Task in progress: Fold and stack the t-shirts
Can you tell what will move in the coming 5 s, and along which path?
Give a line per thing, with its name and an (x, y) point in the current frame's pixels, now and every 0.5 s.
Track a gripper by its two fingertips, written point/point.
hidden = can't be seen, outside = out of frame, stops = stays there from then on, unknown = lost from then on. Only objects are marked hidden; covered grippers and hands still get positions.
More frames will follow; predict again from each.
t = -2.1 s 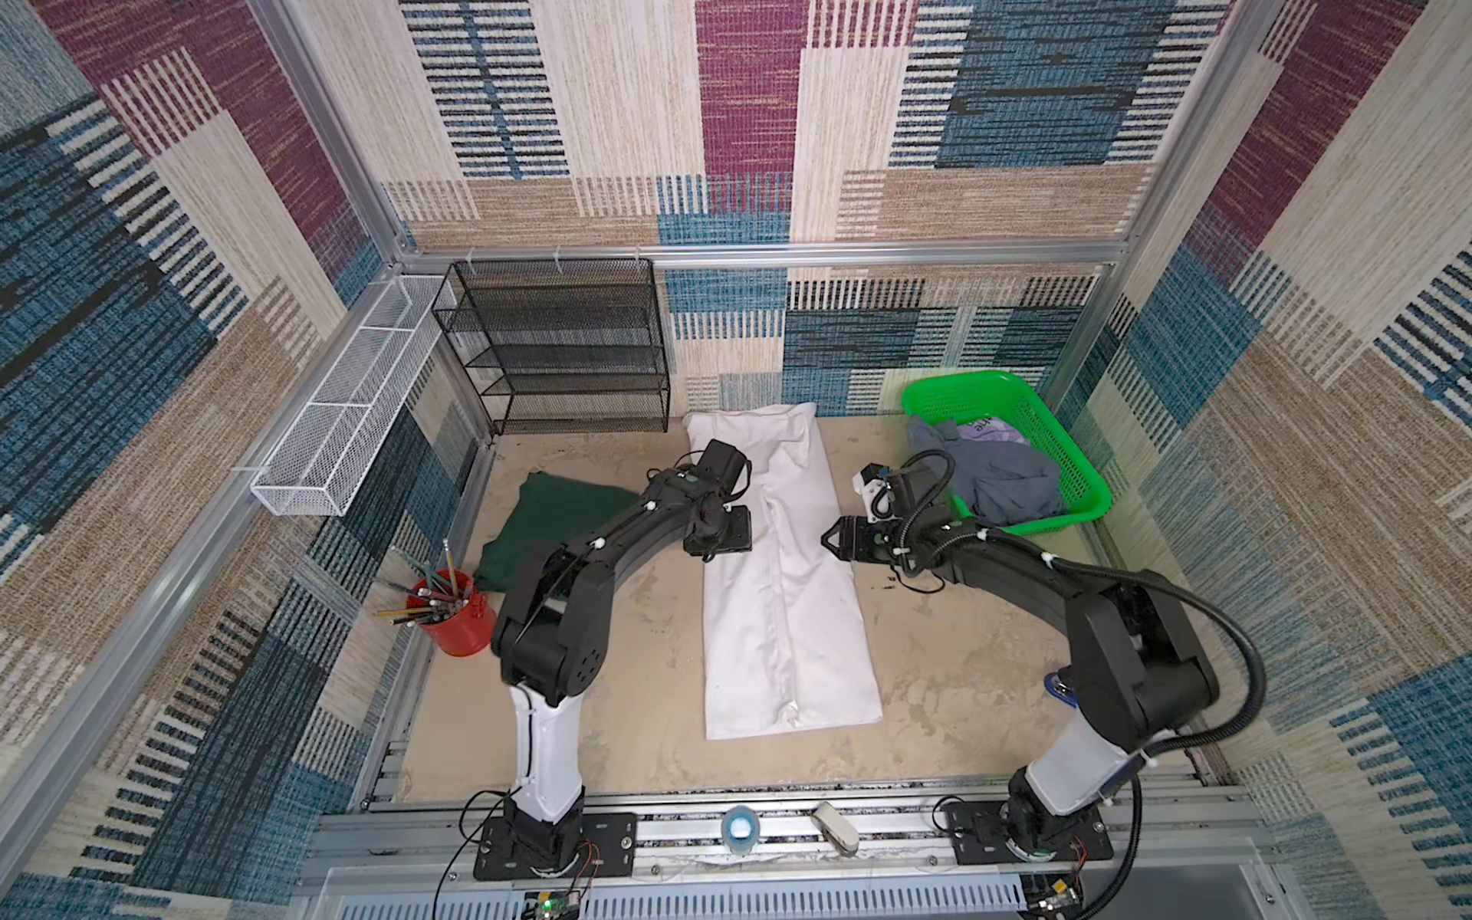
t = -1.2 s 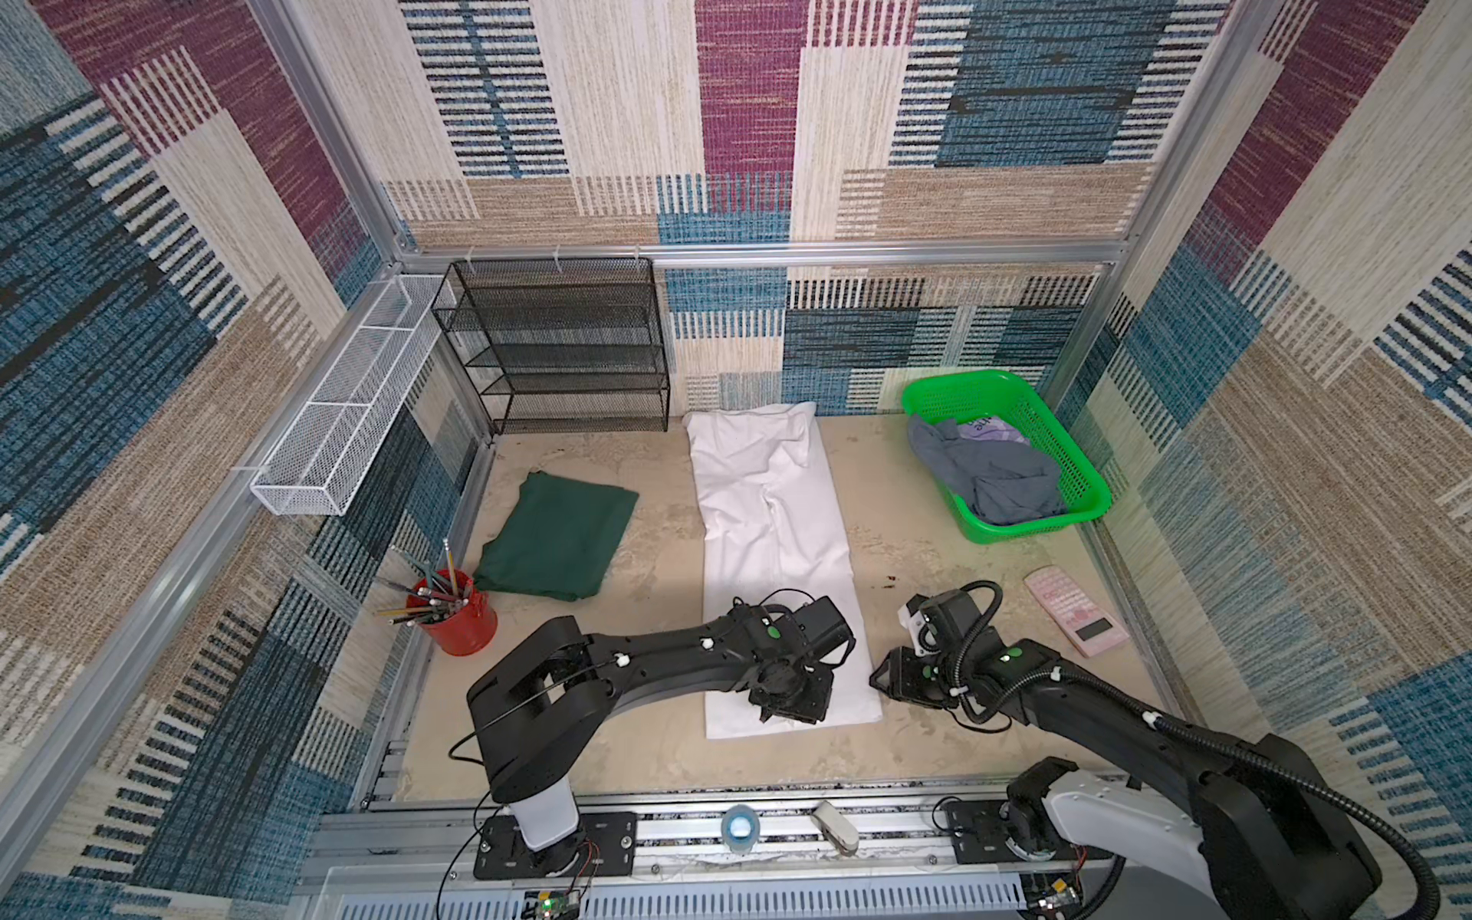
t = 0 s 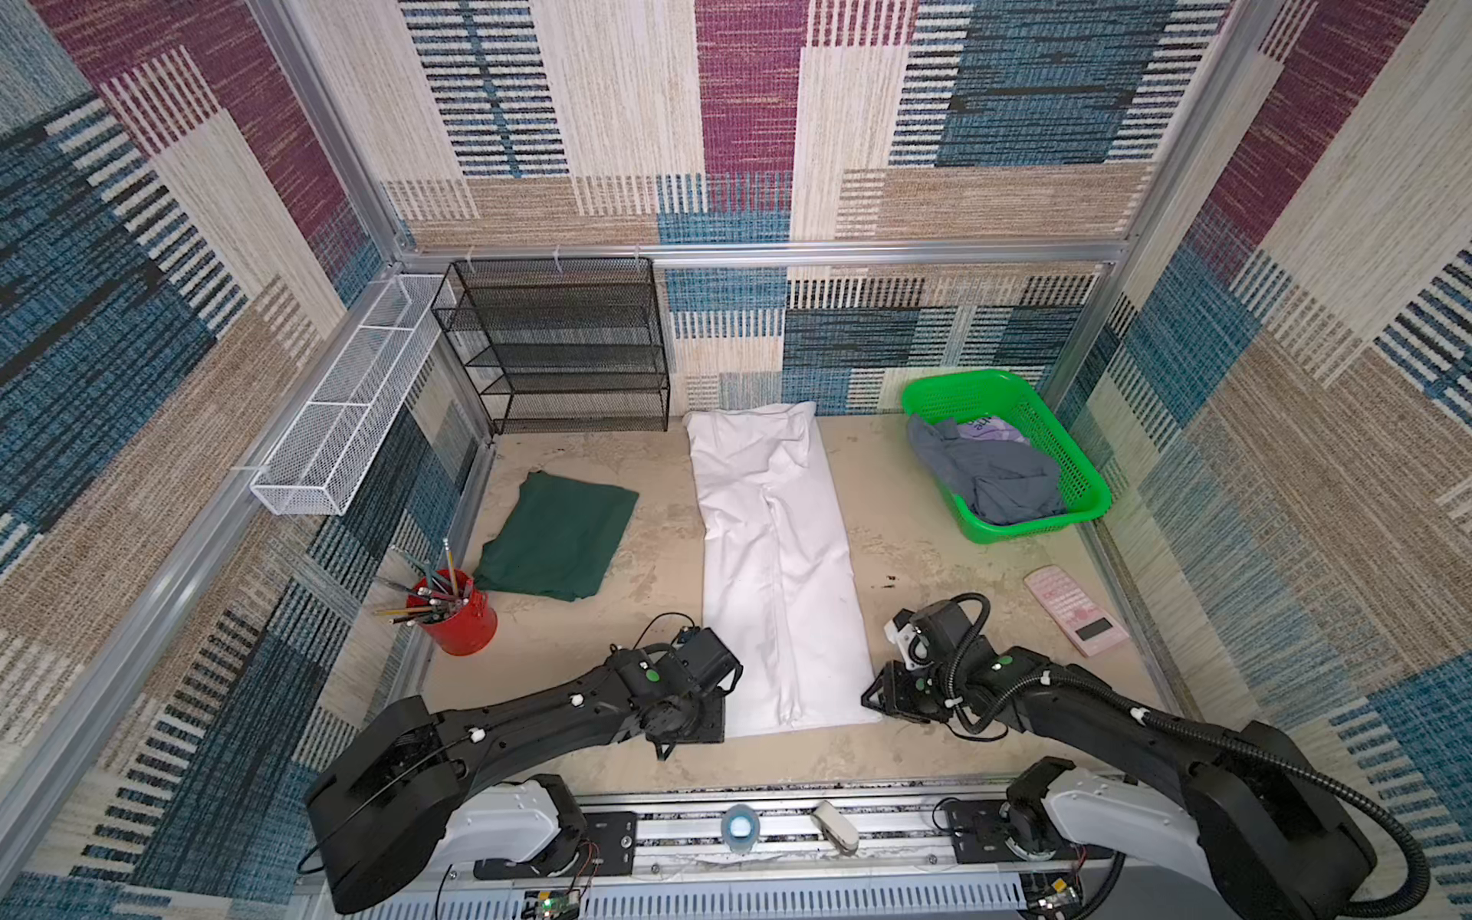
white t-shirt: (777, 577) (777, 580) (769, 574) (767, 539) (767, 525) (764, 520) stops
left gripper: (720, 741)/(722, 727) (727, 741)/(729, 734) (715, 722)/(717, 715) (715, 640)/(716, 633) (719, 562)/(719, 555) (717, 533)/(717, 526) (713, 525)/(713, 518) (715, 561)/(715, 554) (715, 561)/(715, 554) (713, 538)/(713, 531) (708, 506)/(706, 499)
right gripper: (860, 704)/(865, 695) (869, 708)/(872, 701) (867, 670)/(868, 663) (846, 598)/(849, 591) (843, 544)/(846, 537) (832, 514)/(835, 508) (832, 506)/(834, 499) (849, 541)/(851, 534) (856, 543)/(856, 536) (842, 515)/(842, 508) (830, 492)/(830, 485)

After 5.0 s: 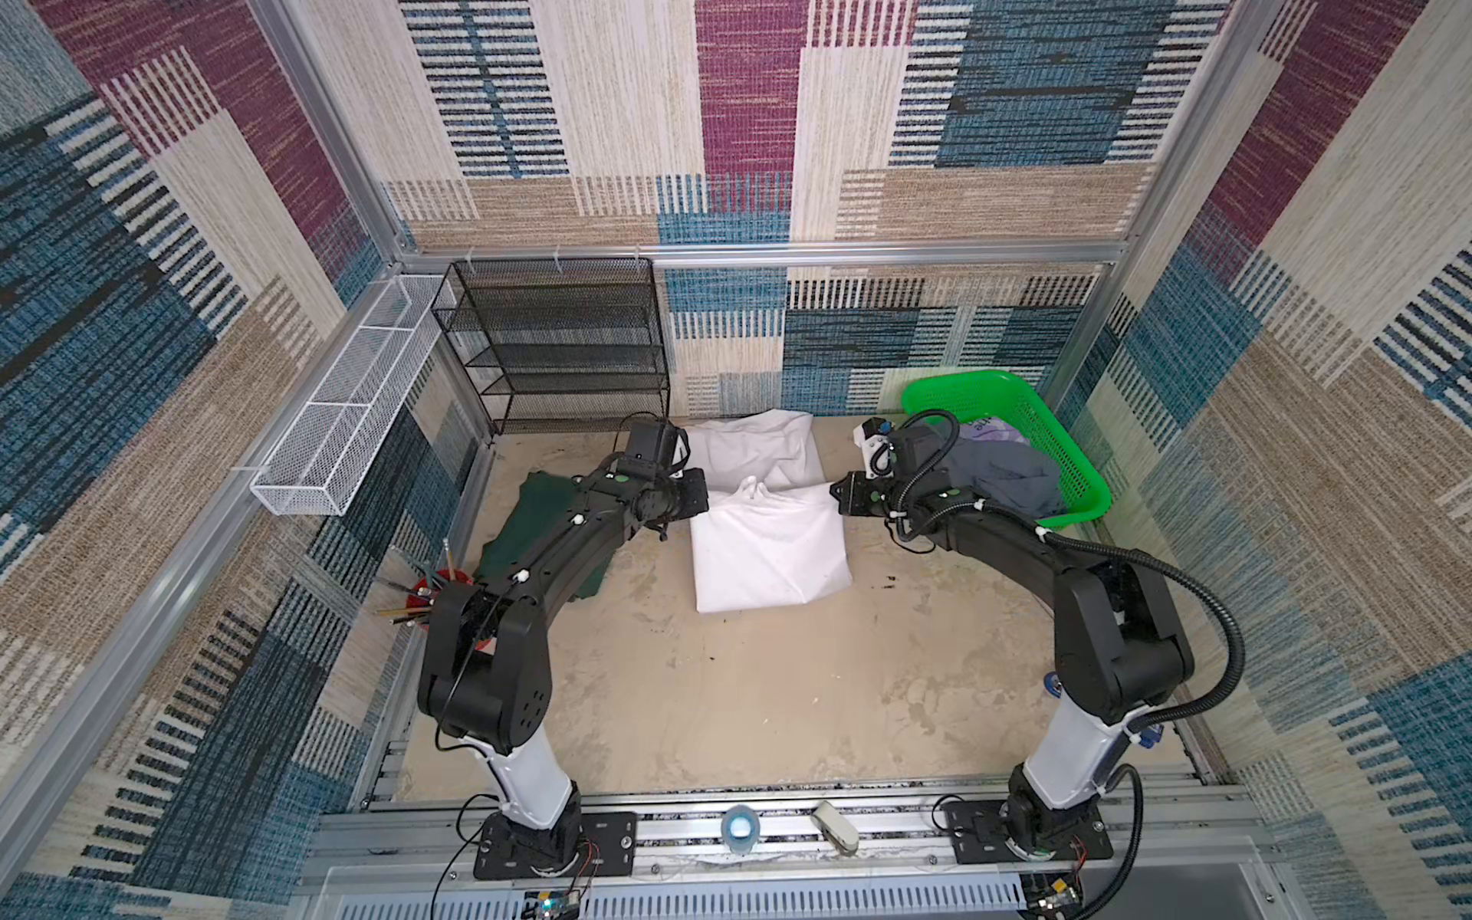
white t-shirt: (764, 513) (764, 513) (764, 513) (764, 513) (764, 514) (762, 525) (775, 563) stops
left gripper: (708, 506)/(706, 499) (710, 503)/(708, 492) (718, 557)/(715, 545) (719, 594)/(716, 583) (715, 606)/(713, 597) (709, 620)/(707, 612) (715, 667)/(715, 658) (746, 608)/(746, 599) (772, 600)/(772, 591) (781, 552)/(781, 543) (748, 544)/(748, 535)
right gripper: (830, 492)/(830, 485) (822, 503)/(823, 494) (823, 544)/(827, 535) (827, 572)/(830, 562) (829, 573)/(831, 566) (844, 583)/(846, 576) (869, 637)/(872, 628) (817, 613)/(819, 604) (826, 643)/(828, 636) (828, 651)/(830, 642) (824, 606)/(827, 597)

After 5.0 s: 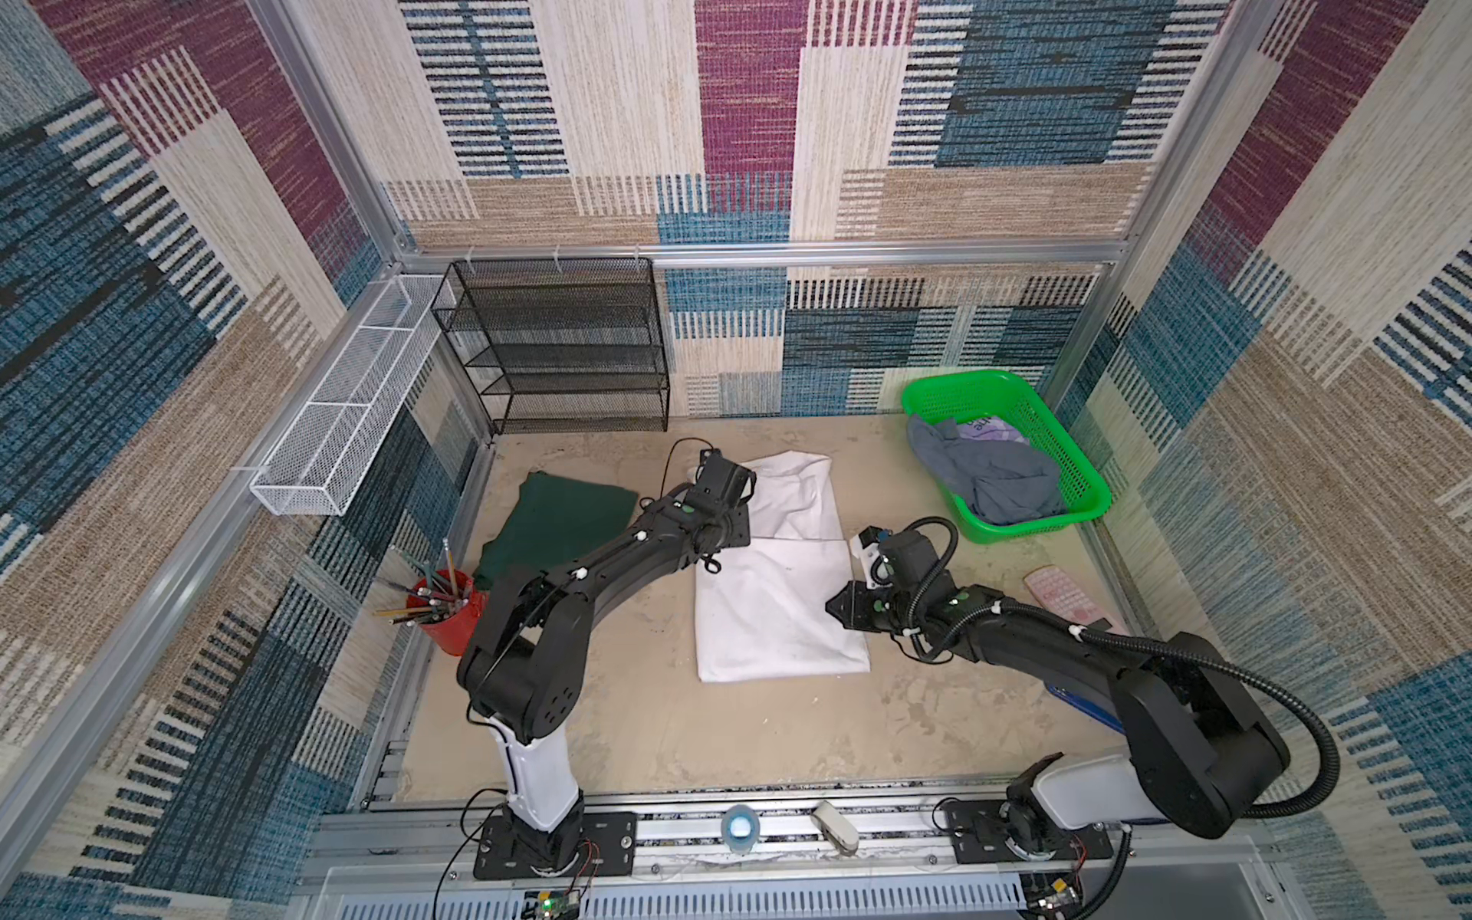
white t-shirt: (775, 568) (775, 568) (775, 568) (775, 568) (775, 568) (771, 572) (772, 550) (768, 534) stops
left gripper: (750, 543)/(750, 534) (725, 557)/(725, 547) (713, 573)/(713, 563) (733, 678)/(735, 667) (730, 686)/(730, 677) (714, 674)/(714, 665) (705, 562)/(704, 553) (710, 492)/(707, 484) (705, 493)/(703, 482) (710, 511)/(707, 499) (719, 526)/(717, 514)
right gripper: (826, 609)/(828, 600) (805, 561)/(810, 552) (819, 559)/(823, 550) (850, 655)/(854, 643) (855, 661)/(857, 652) (854, 615)/(854, 608) (840, 513)/(842, 506) (826, 482)/(828, 475) (811, 474)/(813, 467) (806, 475)/(808, 468) (799, 481)/(802, 474)

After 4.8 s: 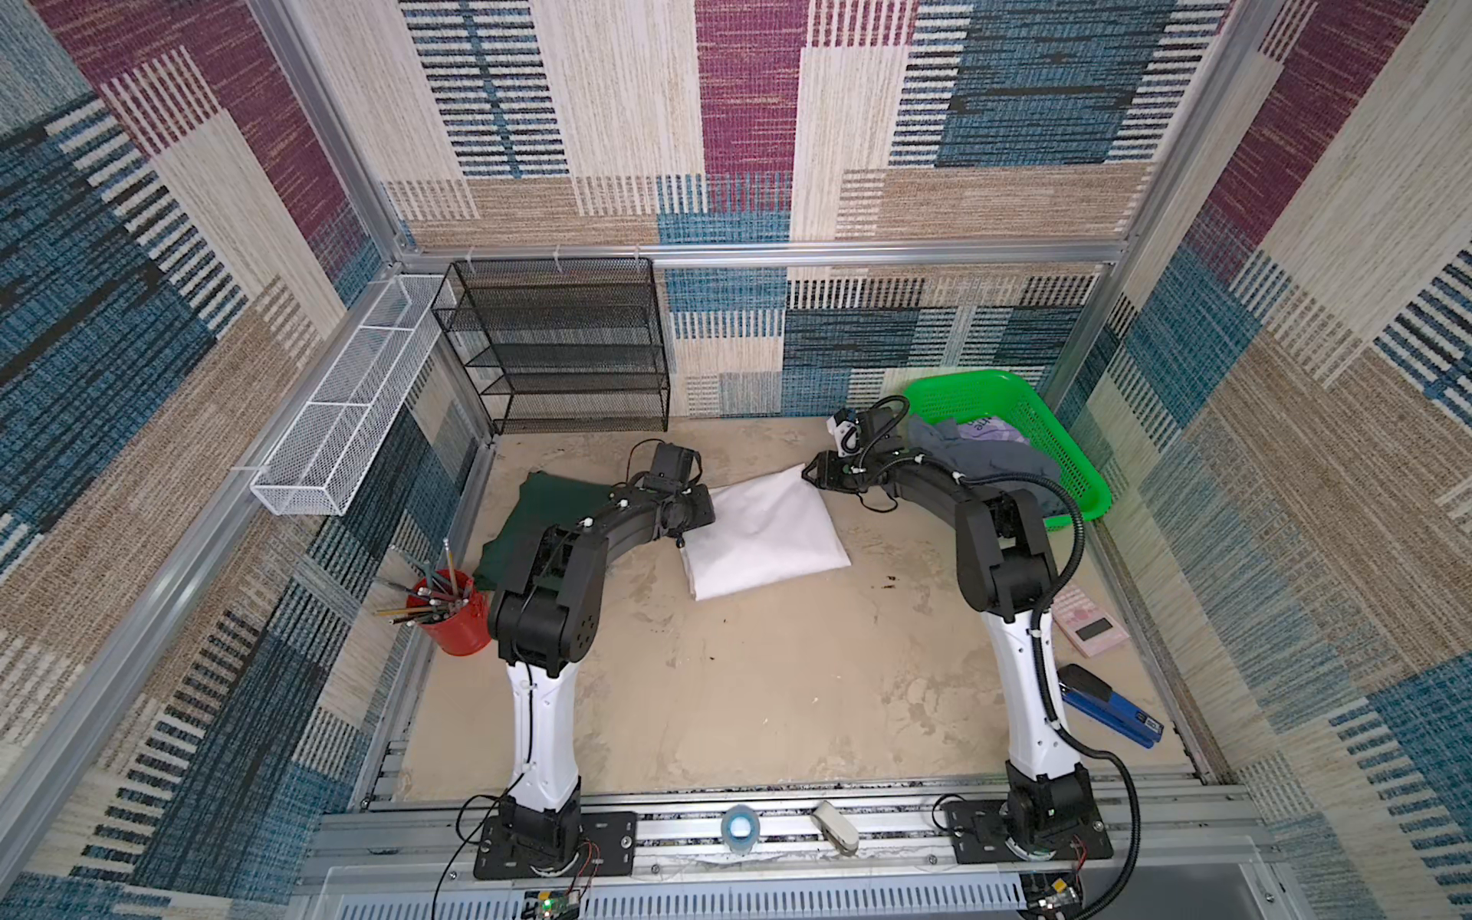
white t-shirt: (764, 534) (766, 536) (769, 538) (772, 537) (749, 522) (698, 494) (643, 484) (606, 475) (585, 502) (573, 535) (566, 538)
left gripper: (713, 522)/(711, 511) (722, 549)/(719, 537) (720, 564)/(717, 553) (723, 546)/(721, 535) (709, 510)/(708, 501) (674, 452)/(674, 445) (616, 436)/(614, 429) (578, 434)/(580, 426) (555, 485)/(561, 475) (555, 549)/(562, 537) (579, 554)/(581, 537)
right gripper: (803, 476)/(805, 469) (800, 510)/(803, 502) (808, 544)/(810, 535) (806, 541)/(809, 533) (793, 548)/(794, 538) (782, 573)/(776, 557) (789, 577)/(784, 563) (789, 580)/(784, 567) (788, 590)/(784, 576) (785, 593)/(781, 579) (803, 584)/(797, 567)

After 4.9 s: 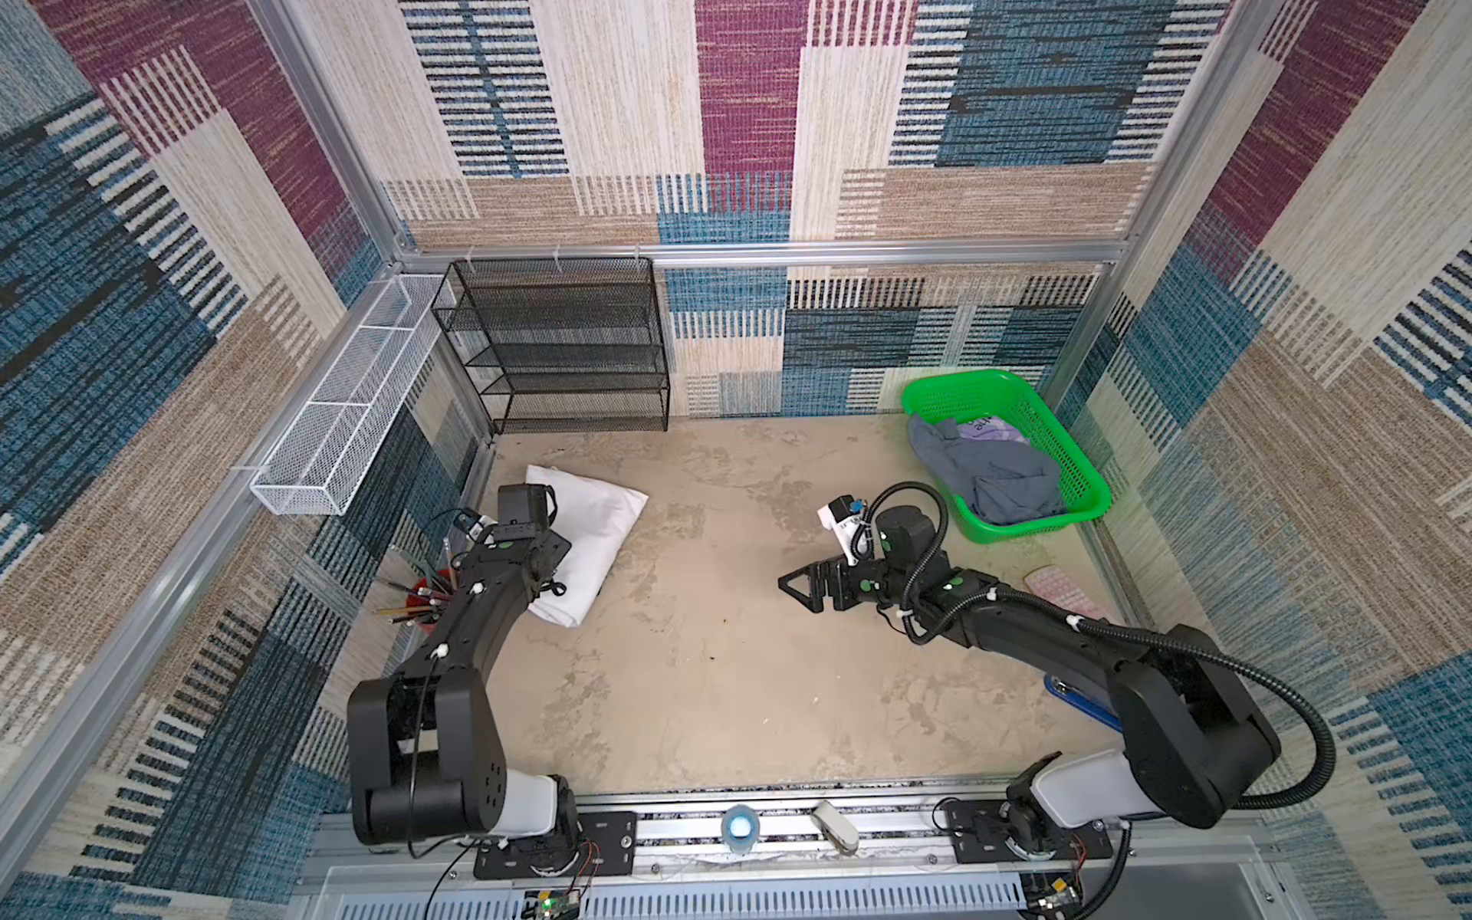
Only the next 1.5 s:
left gripper: (563, 552)/(570, 540) (623, 558)/(609, 527) (636, 571)/(599, 551) (621, 559)/(558, 559)
right gripper: (782, 591)/(777, 577) (861, 564)/(850, 539) (933, 575)/(940, 533) (942, 582)/(952, 535)

